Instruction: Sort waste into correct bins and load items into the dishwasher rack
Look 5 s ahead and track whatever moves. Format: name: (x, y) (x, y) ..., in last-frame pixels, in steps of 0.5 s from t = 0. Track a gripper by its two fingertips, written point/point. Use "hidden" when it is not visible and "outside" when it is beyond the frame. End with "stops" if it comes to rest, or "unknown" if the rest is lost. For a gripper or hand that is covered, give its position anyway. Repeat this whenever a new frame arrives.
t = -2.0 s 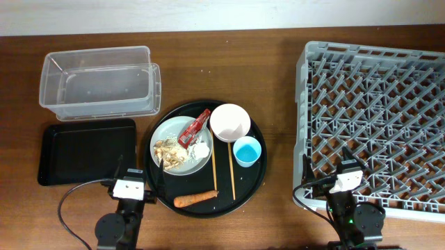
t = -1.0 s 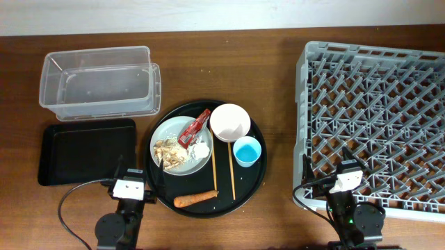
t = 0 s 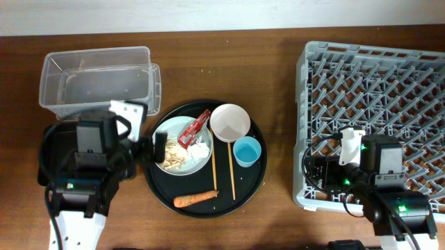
red wrapper: (194, 128) (194, 128) (194, 128) (194, 128) hidden (141, 70) (131, 81) (125, 87) (125, 87) (125, 87) hidden
crumpled white napkin: (199, 150) (199, 150) (199, 150) (199, 150) (199, 150) (199, 150) (199, 150) (199, 150) hidden (182, 119) (156, 74)
robot's left gripper: (128, 133)/(166, 139) (184, 129)/(206, 140) (188, 130)/(200, 136) (194, 118)/(194, 118) (187, 130)/(200, 136) (141, 74)/(141, 74) (116, 85)/(143, 86) (184, 143)/(211, 153) (192, 149)/(206, 153) (197, 148)/(197, 148) (125, 59)/(125, 59)

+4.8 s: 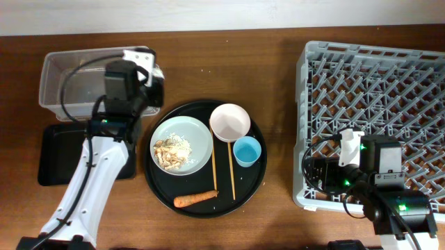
crumpled white napkin: (156, 74) hidden hidden (130, 101) (130, 101) (130, 101) (130, 101) hidden hidden hidden hidden
blue cup: (247, 151) (247, 151) (245, 146) (243, 137) (253, 130) (262, 126) (286, 126) (341, 124) (411, 165) (421, 176) (419, 176)
pale pink bowl: (230, 122) (230, 122) (230, 122) (230, 122) (230, 122) (230, 122) (230, 122) (230, 122) (230, 122) (230, 122) (264, 102)
robot's left gripper: (154, 78)/(154, 78) (118, 70)/(142, 69) (214, 129)/(241, 143) (235, 153)/(235, 153) (224, 109)/(224, 109) (252, 126)/(252, 126) (252, 124)/(253, 124) (146, 136)/(170, 134) (142, 135)/(166, 134) stops
robot's right gripper: (305, 163)/(340, 162) (305, 163)/(340, 162) (319, 164)/(356, 173) (323, 165)/(360, 174) (265, 139)/(276, 120) (266, 142)/(271, 120) (266, 139)/(270, 124) (309, 136)/(323, 136) (431, 165)/(444, 181) (399, 129)/(416, 152) (240, 115)/(257, 112)

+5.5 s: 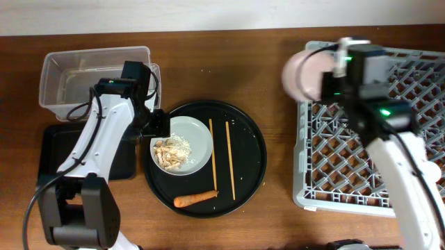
pale pink bowl: (307, 76) hidden (412, 105) stops
wooden chopstick: (230, 160) (230, 160) (230, 160) (230, 160) (232, 160) (300, 133) (315, 136) (314, 147) stops
wooden chopstick: (213, 156) (213, 156) (213, 156) (213, 156) (209, 157) (208, 158) (208, 158) (208, 158) (215, 158) (258, 133) (301, 135)
robot's left gripper: (139, 138)/(167, 135) (140, 137)/(168, 135) (138, 137)/(170, 135) (138, 138)/(171, 135) (138, 138)/(171, 135) (138, 139)/(171, 136) (137, 139)/(171, 136) (134, 140)/(168, 136) (110, 146)/(142, 134) (110, 147)/(142, 135) (149, 139)/(182, 135)
robot's right gripper: (331, 75)/(331, 75) outside (388, 104)/(423, 110) (224, 151)/(246, 144) (232, 160)/(240, 159) (291, 121)/(292, 121) (309, 140)/(317, 141) (215, 152)/(227, 148) (211, 171)/(219, 169) (230, 158)/(230, 158) (314, 137)/(314, 137)

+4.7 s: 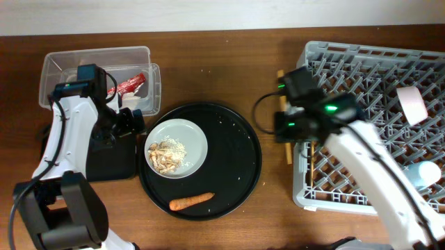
wooden chopstick: (285, 117) (312, 147) stops
orange carrot: (191, 201) (191, 201) (191, 201) hidden hidden (191, 201) (196, 200) (103, 165) (78, 155) stops
robot's left gripper: (114, 146)/(146, 133) (158, 140)/(191, 138) (188, 178)/(218, 161) (191, 213)/(214, 187) (191, 210)/(209, 187) (195, 204)/(204, 191) (207, 198)/(210, 194) (116, 156)/(118, 152) (82, 168)/(90, 150) (164, 121)/(197, 114) (197, 147)/(208, 145)
robot's right gripper: (286, 131)/(286, 131) (313, 140)/(321, 140) (330, 136)/(353, 142) stops

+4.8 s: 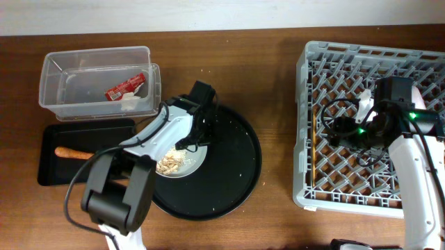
light grey plate: (176, 148) (172, 151) (150, 150) (123, 148) (112, 138) (105, 130) (140, 133) (181, 143) (202, 153) (202, 153) (213, 152)
rice and food scraps: (166, 156) hidden hidden (115, 156) (107, 154) stops
robot's left gripper: (189, 143)/(218, 139) (201, 154)/(202, 154) (193, 159)/(193, 159) (153, 142)/(153, 142) (132, 120)/(132, 120) (103, 117)/(103, 117) (94, 116)/(94, 116) (208, 146)/(208, 146) (194, 135)/(206, 137) (129, 127)/(129, 127) (129, 127)/(129, 127)
robot's right gripper: (328, 138)/(353, 145) (328, 138)/(353, 145) (328, 139)/(353, 146) (328, 139)/(353, 146) (327, 143)/(353, 150) (328, 144)/(353, 151) (328, 145)/(354, 151) (328, 145)/(353, 152) (327, 140)/(347, 145) (246, 152)/(246, 152) (270, 147)/(270, 147)

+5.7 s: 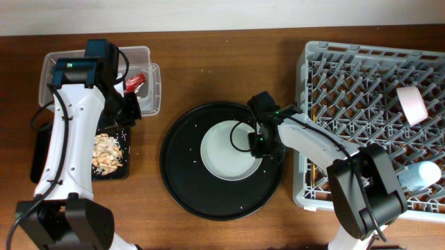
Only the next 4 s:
light grey plate: (232, 150) (232, 148) hidden (361, 89) hidden (361, 89) stops
robot's left gripper: (126, 128)/(132, 126) (126, 128)/(132, 126) (126, 127)/(132, 125) (124, 125)/(134, 122) (123, 126)/(153, 119) (119, 175)/(157, 169) (111, 179)/(151, 173) stops
robot's right gripper: (256, 152)/(265, 151) (262, 144)/(262, 144) (439, 85)/(440, 85) (365, 91)/(375, 90) (290, 120)/(319, 118) (303, 168)/(338, 164) (311, 172)/(349, 168) (316, 151)/(353, 149) (311, 154)/(348, 150)

